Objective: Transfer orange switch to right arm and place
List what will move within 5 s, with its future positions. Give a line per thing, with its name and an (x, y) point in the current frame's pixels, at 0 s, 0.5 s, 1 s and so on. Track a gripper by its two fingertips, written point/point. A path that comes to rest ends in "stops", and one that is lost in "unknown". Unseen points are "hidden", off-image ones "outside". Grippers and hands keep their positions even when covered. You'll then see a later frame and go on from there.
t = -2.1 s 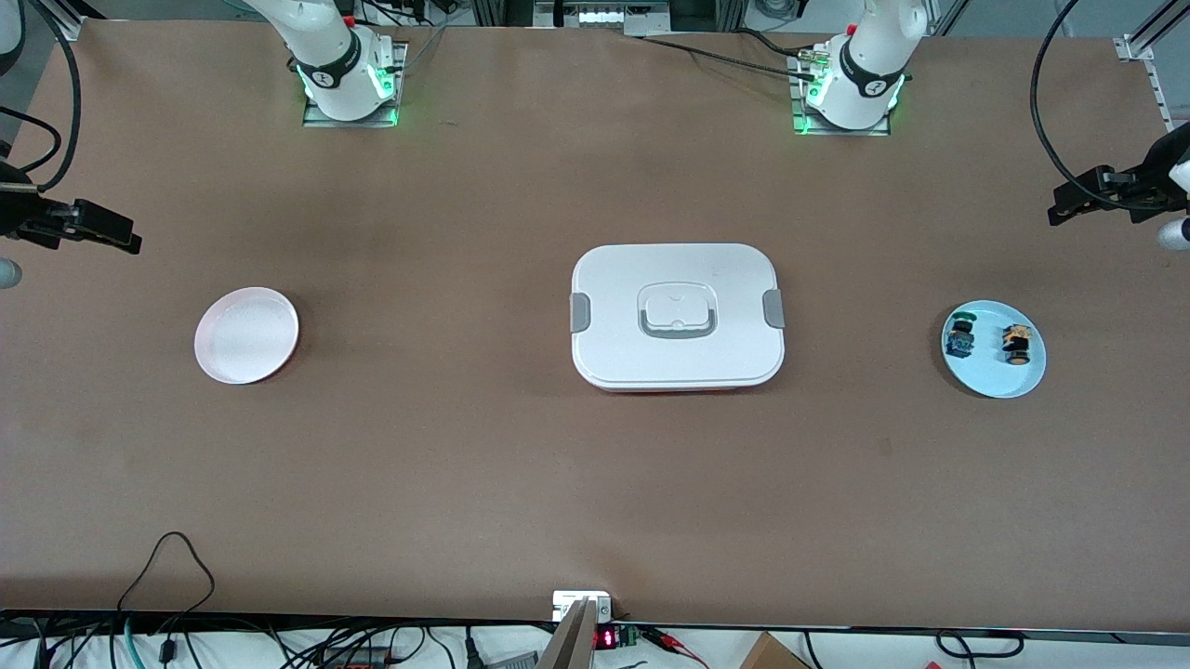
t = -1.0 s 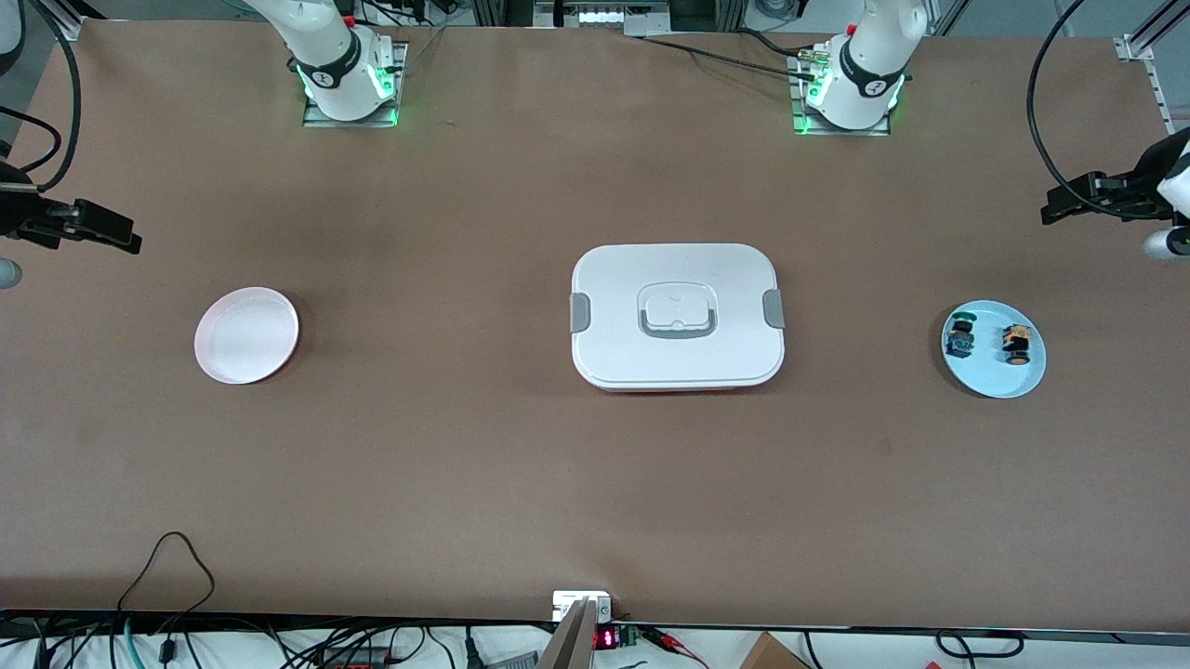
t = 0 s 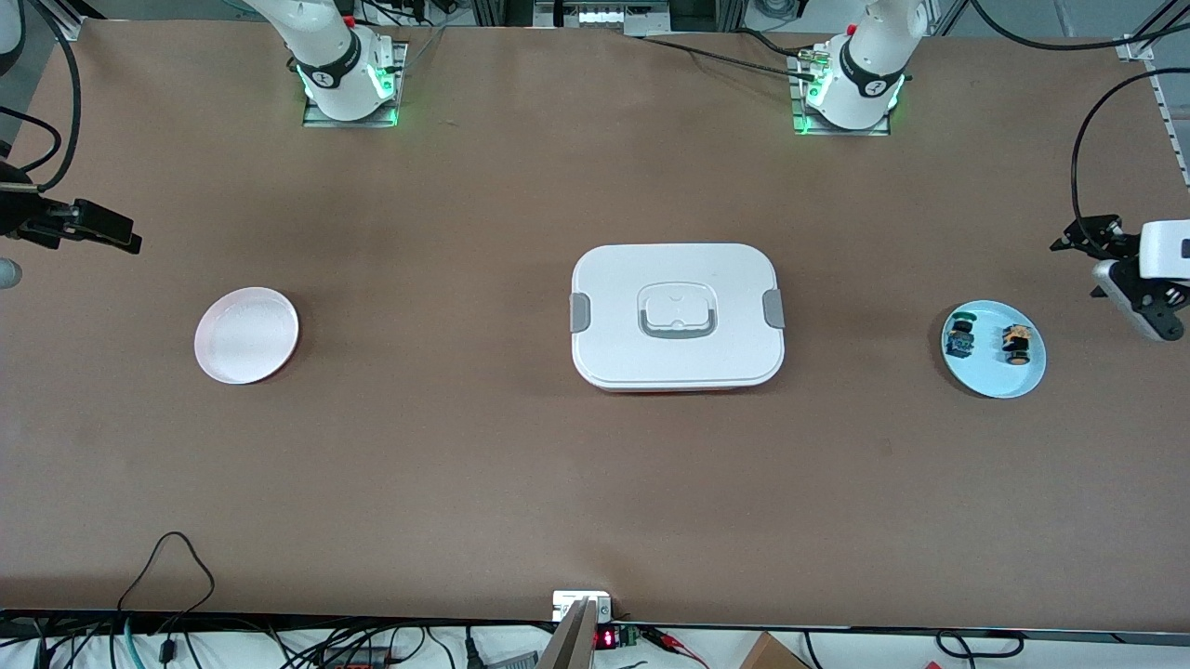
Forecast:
orange switch: (1017, 344) (1017, 344) (1017, 344) (1017, 344) (1017, 344) (1017, 344) (1017, 344) (1017, 344) (1017, 342) (1015, 339) (978, 308)
robot's left gripper: (1055, 247)/(1093, 290) (1031, 270)/(1050, 319) (1012, 292)/(1018, 339) (1015, 305)/(1017, 350) (1026, 315)/(1028, 360) (1021, 322)/(1022, 367) (1020, 323)/(1021, 368) (1017, 327)/(1018, 367) (1019, 337)/(1018, 370) (1015, 326)/(1011, 361) (986, 286)/(976, 326)

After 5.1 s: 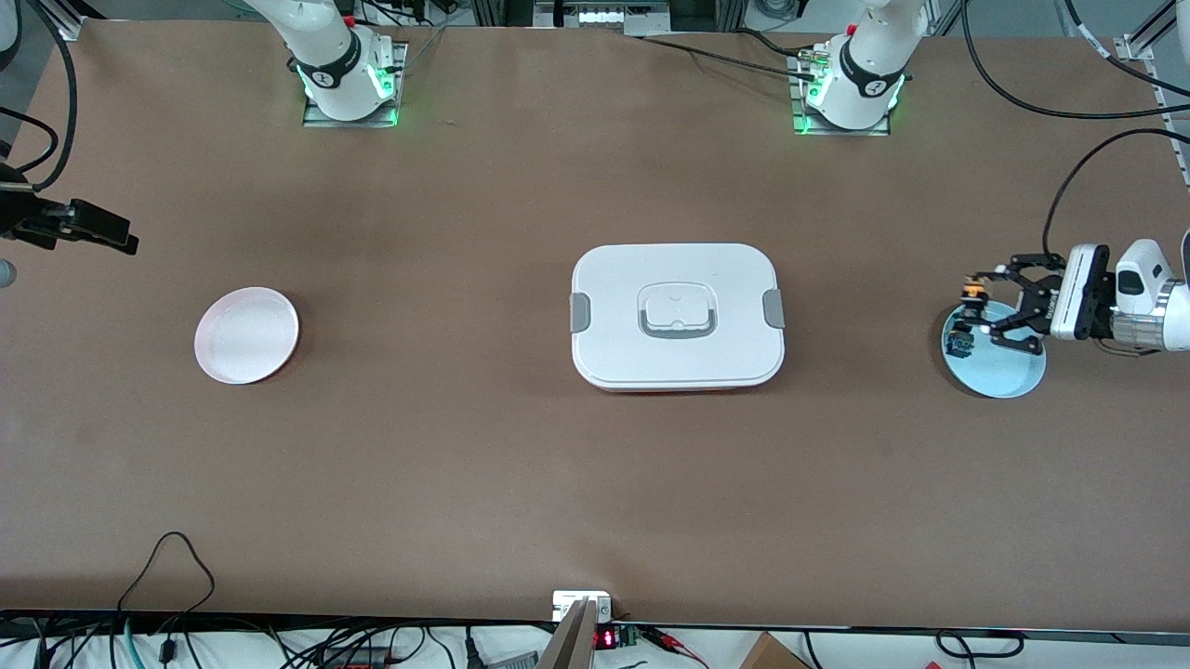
orange switch: (972, 303) (888, 260) (809, 210) (728, 172) (663, 149) (655, 141) stops
robot's left gripper: (974, 278)/(964, 319) (891, 239)/(874, 282) (807, 178)/(795, 228) (714, 141)/(707, 193) (645, 120)/(645, 174) (646, 106)/(648, 160) stops
robot's right gripper: (57, 242)/(131, 247) (69, 244)/(140, 248) (178, 244)/(223, 232) (299, 215)/(320, 183) (411, 232)/(418, 203) (510, 218)/(513, 200) (626, 176)/(646, 151) (633, 166)/(652, 142) (644, 143)/(658, 114) (644, 139)/(653, 109) (646, 149)/(654, 116)

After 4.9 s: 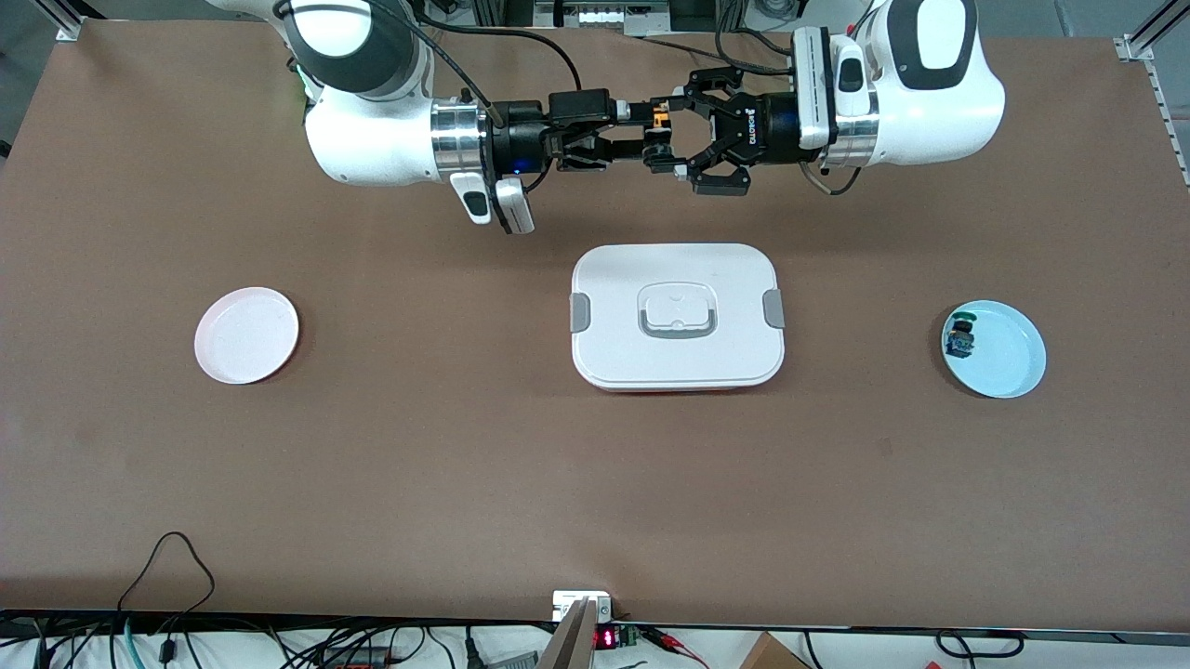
orange switch: (658, 136) (658, 136) (658, 136) (658, 136) (657, 136) (641, 148) (611, 172) (531, 205) (445, 240) (371, 265) (316, 275)
robot's left gripper: (649, 109)/(651, 163) (650, 110)/(652, 163) (650, 110)/(652, 163) (651, 109)/(653, 163) (653, 105)/(656, 167) (700, 112)/(705, 187) (868, 135)/(867, 210) (929, 134)/(919, 207) (960, 155)/(943, 225) (959, 186)/(943, 254) (997, 233)/(1000, 299)
robot's right gripper: (645, 147)/(653, 114) (656, 142)/(663, 110) (665, 139)/(670, 117) (667, 138)/(671, 119) (667, 138)/(671, 119) (663, 144)/(667, 125) (629, 175)/(632, 157) (543, 217)/(544, 200) (437, 260)/(443, 246) (370, 269)/(383, 256) (299, 282)/(317, 266)

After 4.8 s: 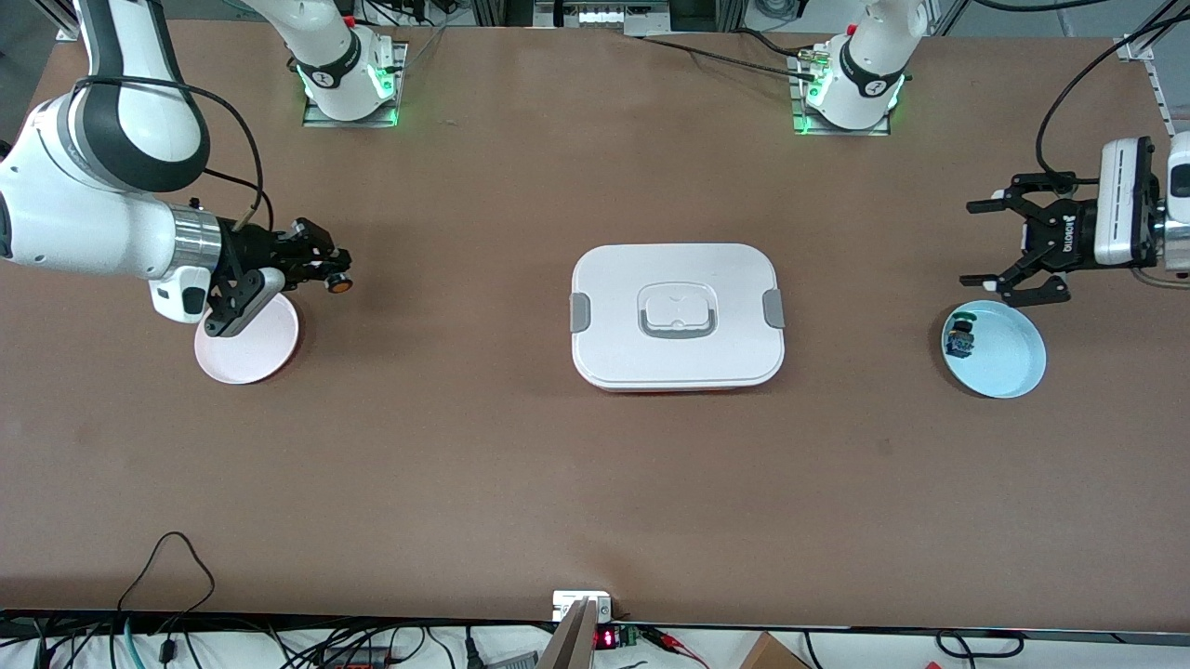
orange switch: (337, 271) (274, 286) (238, 305) (229, 320) (226, 328) (232, 327) (238, 326) stops
robot's left gripper: (970, 213)/(965, 280) (1057, 264)/(1089, 330) (1117, 259)/(1184, 321) (1096, 255)/(1178, 302) (1054, 233)/(1135, 253) (1030, 219)/(1109, 221) (1033, 223)/(1111, 225) stops
robot's right gripper: (326, 275)/(342, 259) (259, 290)/(276, 271) (214, 317)/(228, 295) (208, 335)/(218, 313) (224, 343)/(229, 322) (230, 340)/(235, 320) (239, 334)/(243, 314) (236, 342)/(242, 313) (194, 360)/(209, 313) (154, 375)/(186, 325) (123, 346)/(175, 301)

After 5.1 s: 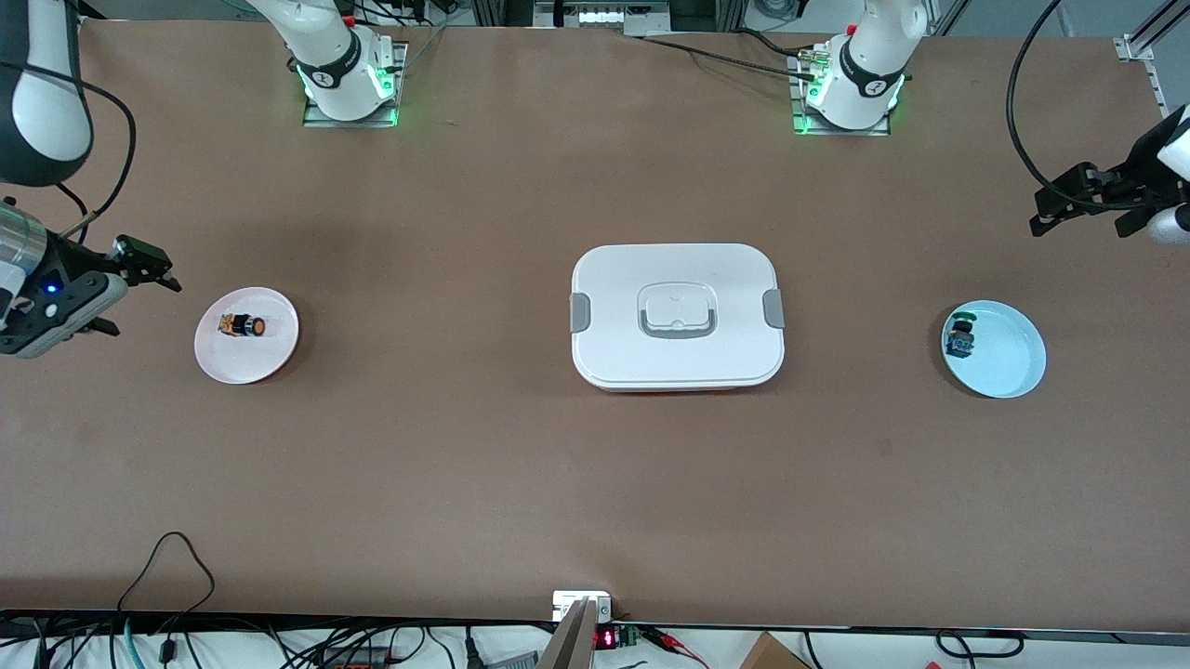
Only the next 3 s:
robot's right gripper: (118, 330)/(174, 289) (134, 267)/(198, 253) (95, 243)/(164, 243) (77, 255)/(148, 263) (93, 236)/(163, 240) (93, 228)/(163, 230) (89, 229)/(160, 231)

